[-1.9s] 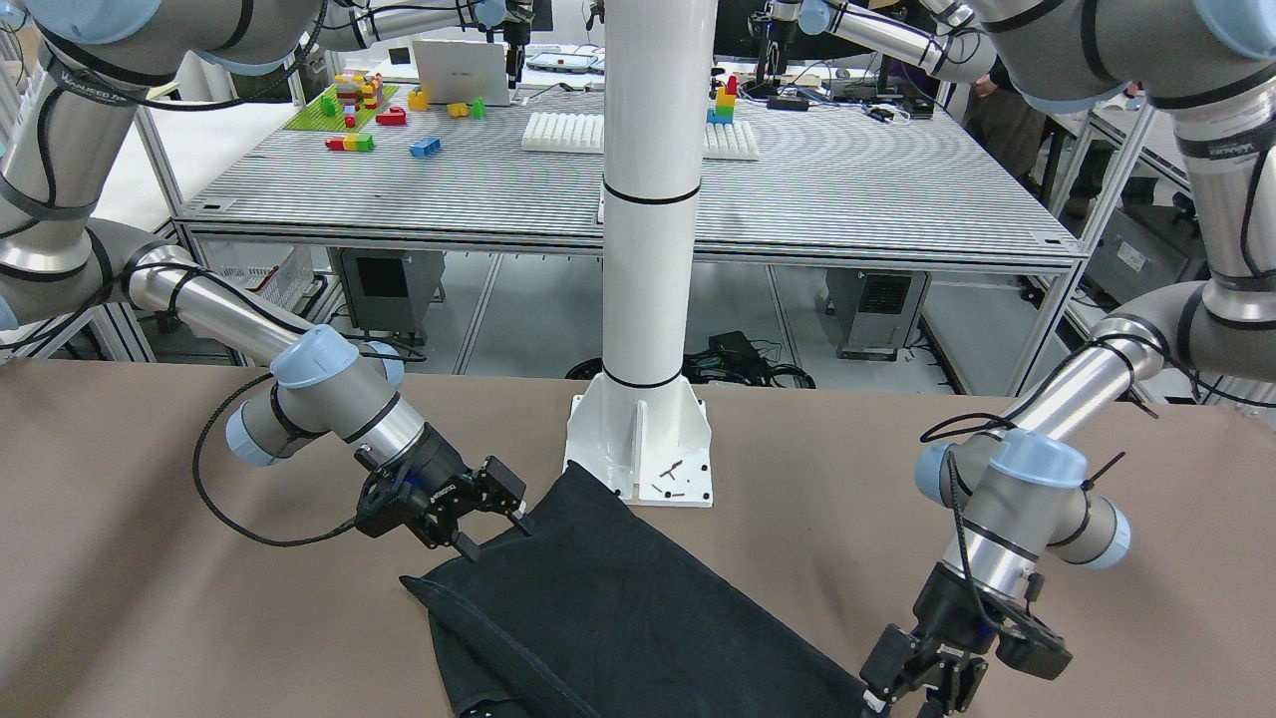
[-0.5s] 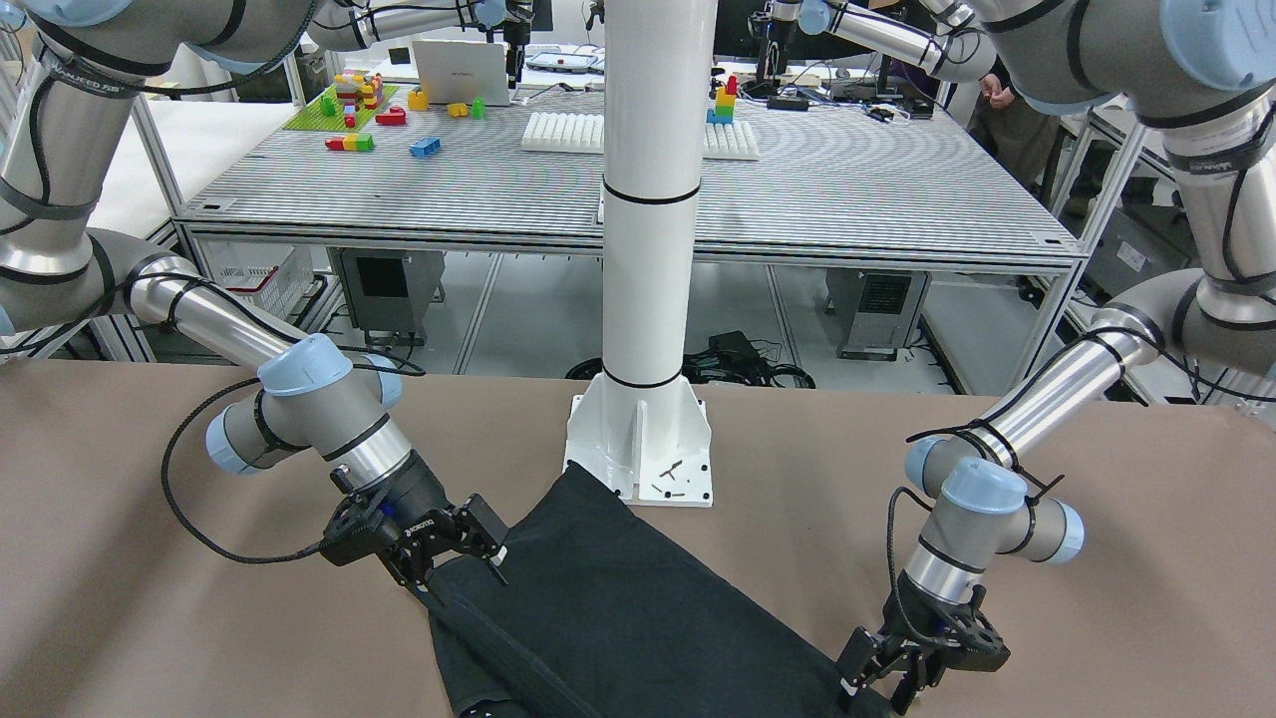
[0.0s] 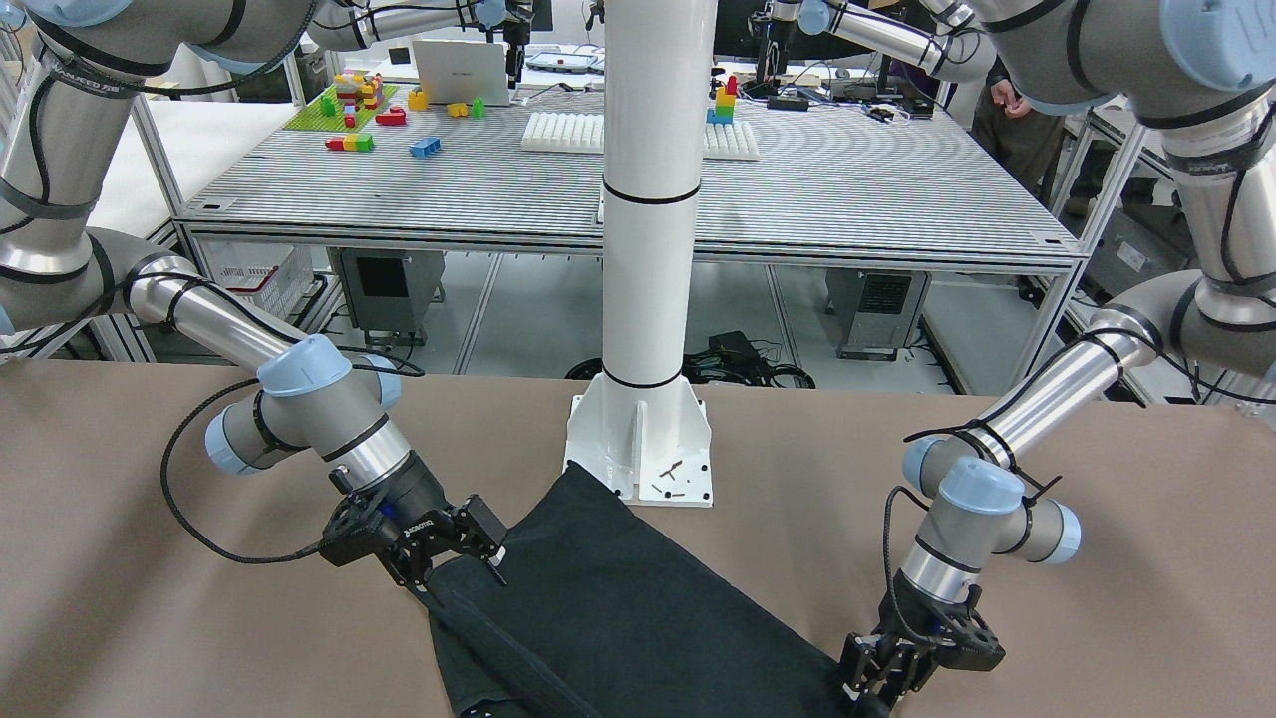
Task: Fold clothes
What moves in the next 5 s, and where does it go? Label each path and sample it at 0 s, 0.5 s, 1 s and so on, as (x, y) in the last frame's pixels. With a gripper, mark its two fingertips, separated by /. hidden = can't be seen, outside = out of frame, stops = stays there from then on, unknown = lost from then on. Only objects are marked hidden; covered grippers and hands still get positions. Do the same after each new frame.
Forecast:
black garment: (610, 630) (611, 632) (613, 634) (614, 636) (624, 646) (632, 654) stops
left gripper: (431, 596)/(502, 584) (431, 603)/(498, 589) (432, 609)/(495, 593) (433, 616)/(491, 598) (430, 617)/(489, 601) (430, 620)/(490, 604) (435, 625)/(497, 611) (451, 654)/(517, 644) (480, 716)/(558, 716) outside outside

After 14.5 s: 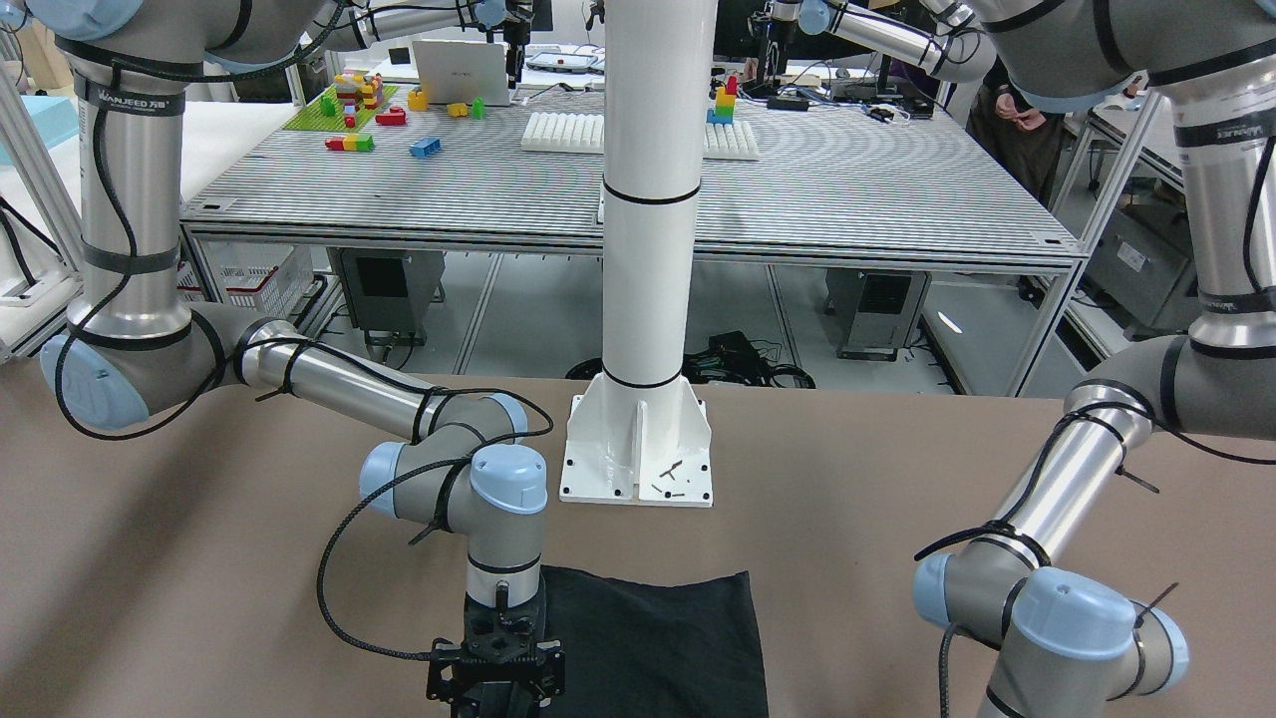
left gripper: (457, 716)/(538, 716) outside outside outside outside outside (400, 696)/(483, 688) (484, 698)/(563, 686) (541, 695)/(615, 680) (497, 674)/(566, 660) (479, 645)/(545, 634)

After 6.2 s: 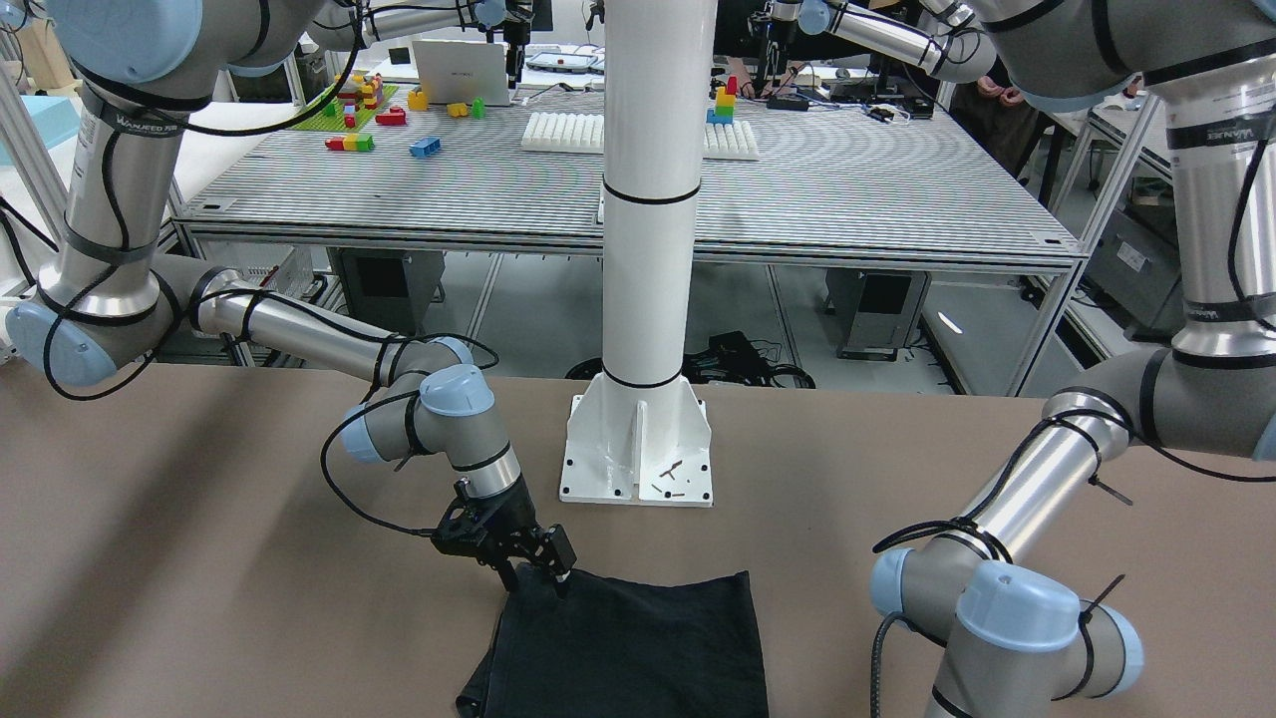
left gripper: (512, 590)/(564, 588) (546, 601)/(577, 600) (576, 609)/(588, 609) (575, 598)/(584, 598) (574, 586)/(580, 586) (577, 580)/(583, 580) stops
right gripper: outside outside outside outside outside outside (744, 566)/(788, 582) (737, 562)/(781, 575) (729, 557)/(773, 567) (724, 556)/(765, 565) (730, 563)/(762, 575)

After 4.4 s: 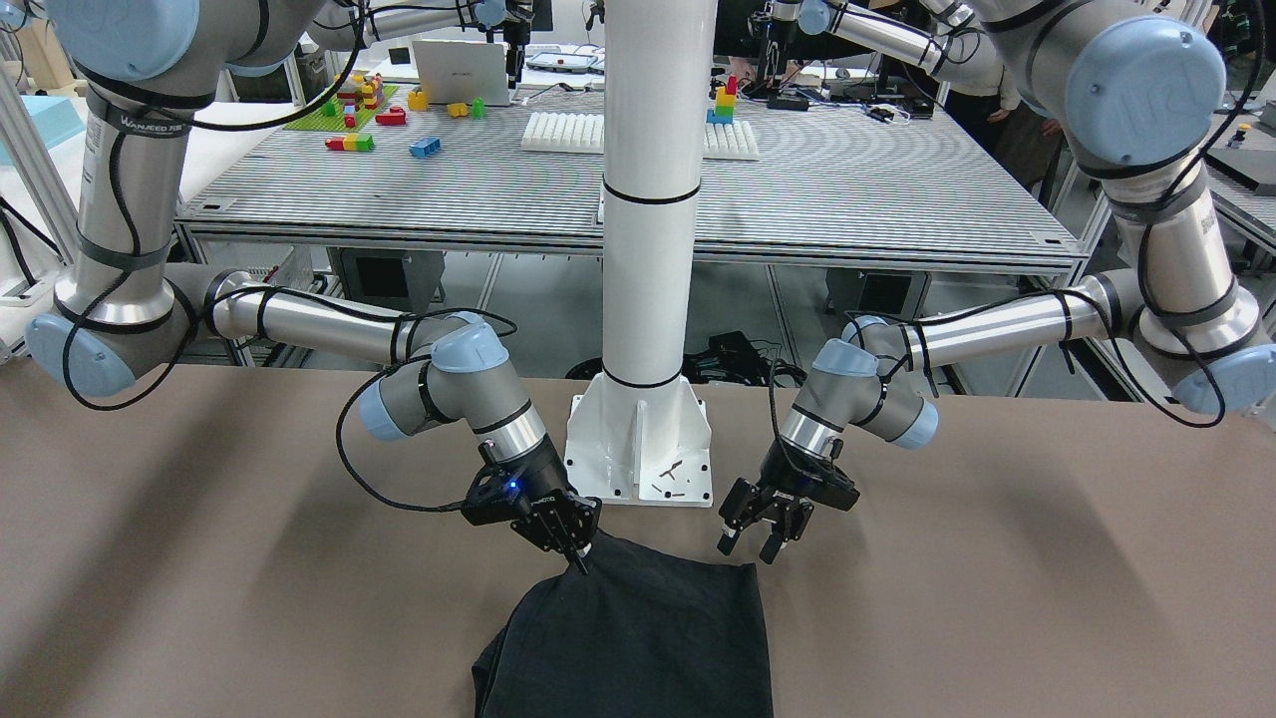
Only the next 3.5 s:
black garment: (634, 644) (634, 644) (627, 632) (619, 617) (608, 603) (598, 592) (598, 622) (588, 659)
left gripper: (580, 572)/(586, 572) (580, 572)/(586, 572) (568, 554)/(575, 553) (553, 532)/(561, 530) (545, 499)/(552, 497) (538, 470)/(544, 468) (522, 529)/(530, 527) (519, 593)/(527, 591)
right gripper: (722, 552)/(766, 560) (729, 564)/(764, 576) (728, 538)/(750, 546) (726, 503)/(733, 507) (717, 476)/(723, 480) (708, 455)/(714, 459) (720, 531)/(726, 535) (728, 651)/(735, 657)

